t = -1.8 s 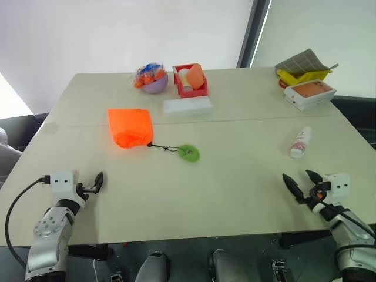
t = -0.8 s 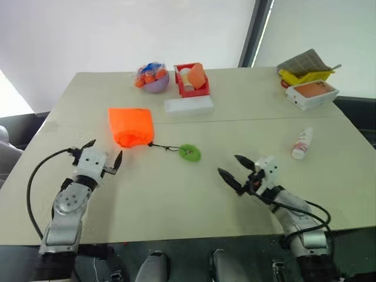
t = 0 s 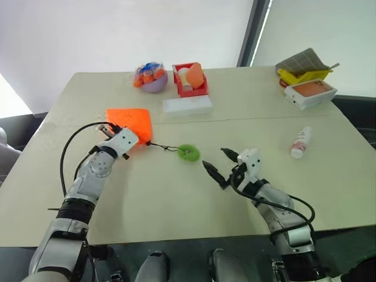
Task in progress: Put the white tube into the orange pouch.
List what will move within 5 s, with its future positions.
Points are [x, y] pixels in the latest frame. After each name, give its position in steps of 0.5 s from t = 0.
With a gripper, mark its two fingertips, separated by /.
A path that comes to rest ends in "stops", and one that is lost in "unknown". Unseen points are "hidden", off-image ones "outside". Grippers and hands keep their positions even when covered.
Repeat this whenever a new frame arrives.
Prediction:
orange drawstring pouch: [130, 127] [131, 128] [133, 129] [133, 130] [138, 131] [149, 133] [158, 141] [167, 149] [167, 149] [162, 149] [159, 148]
white tube: [301, 142] [301, 142] [301, 142] [276, 134] [227, 139] [184, 152] [182, 143] [179, 134] [197, 146] [189, 163] [182, 171]
left gripper: [121, 129]/[137, 141] [127, 132]/[137, 140] [133, 135]/[137, 138] [136, 134]/[139, 137] [144, 132]/[147, 134] [159, 134]/[162, 137] [171, 145]/[174, 147] [183, 155]/[185, 158] [180, 150]/[182, 153] [166, 144]/[167, 148] [157, 140]/[159, 144]
right gripper: [202, 160]/[220, 149] [242, 154]/[259, 148] [282, 148]/[298, 148] [271, 141]/[282, 139] [228, 149]/[237, 143] [187, 162]/[195, 153] [184, 153]/[192, 146] [181, 145]/[189, 138] [200, 156]/[207, 149] [193, 175]/[202, 165] [186, 182]/[195, 172]

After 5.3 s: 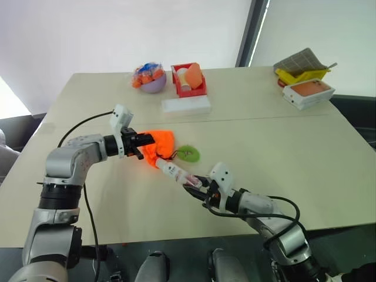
orange drawstring pouch: [158, 147] [161, 147] [167, 147] [167, 150] [163, 153] [156, 154] [160, 155] [163, 157] stops
white tube: [179, 173] [176, 162] [171, 147] [168, 148] [163, 154] [155, 159] [158, 160] [161, 161] [163, 162] hidden hidden
green plush drawstring charm: [189, 153] hidden hidden hidden [191, 158] [187, 161] [202, 160] [229, 156] [230, 152] [228, 151] [224, 151]
left gripper: [153, 138]/[155, 142] [160, 142]/[162, 145] [172, 148]/[172, 150] [172, 155]/[173, 158] [161, 156]/[161, 159] [139, 156]/[140, 158] [144, 153]/[150, 158] [148, 145]/[162, 157] [166, 141]/[176, 159] [191, 160]/[192, 180] [194, 171]/[194, 180]
right gripper: [183, 185]/[192, 175] [179, 174]/[189, 165] [174, 159]/[184, 152] [173, 163]/[186, 152] [173, 171]/[189, 155] [178, 176]/[190, 157] [196, 167]/[203, 160] [226, 164]/[230, 160] [227, 159]/[232, 156] [224, 159]/[229, 156] [222, 159]/[226, 155]

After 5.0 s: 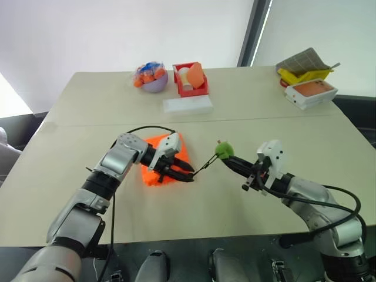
green plush drawstring charm: [224, 151] [223, 148] [222, 148] [218, 149] [218, 146] [219, 138] [219, 136] [221, 136] [232, 136] [229, 135] [226, 136]
left gripper: [194, 171]/[194, 180] [194, 167]/[194, 179] [191, 163]/[191, 183] [192, 172]/[191, 190] [191, 176]/[190, 182] [188, 167]/[188, 181] [185, 160]/[188, 182] [190, 153]/[201, 178] [189, 146]/[201, 169] [194, 143]/[205, 163] [192, 145]/[200, 157]
right gripper: [222, 159]/[226, 155] [220, 156]/[225, 153] [219, 156]/[224, 152] [216, 158]/[220, 153] [216, 154]/[220, 150] [216, 147]/[220, 143] [215, 144]/[221, 141] [218, 144]/[223, 140] [229, 142]/[232, 140] [226, 141]/[230, 139] [223, 142]/[227, 140]

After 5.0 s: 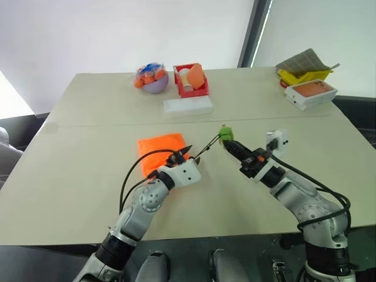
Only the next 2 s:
green plush drawstring charm: [226, 136] [224, 136] [236, 131] [218, 134] [183, 135]
left gripper: [192, 145]/[200, 157] [193, 150]/[196, 155] [182, 160]/[185, 164] [165, 164]/[174, 173] [153, 164]/[170, 180]
right gripper: [223, 142]/[227, 140] [222, 142]/[226, 140] [234, 138]/[238, 136] [236, 147]/[246, 143] [229, 157]/[247, 152]

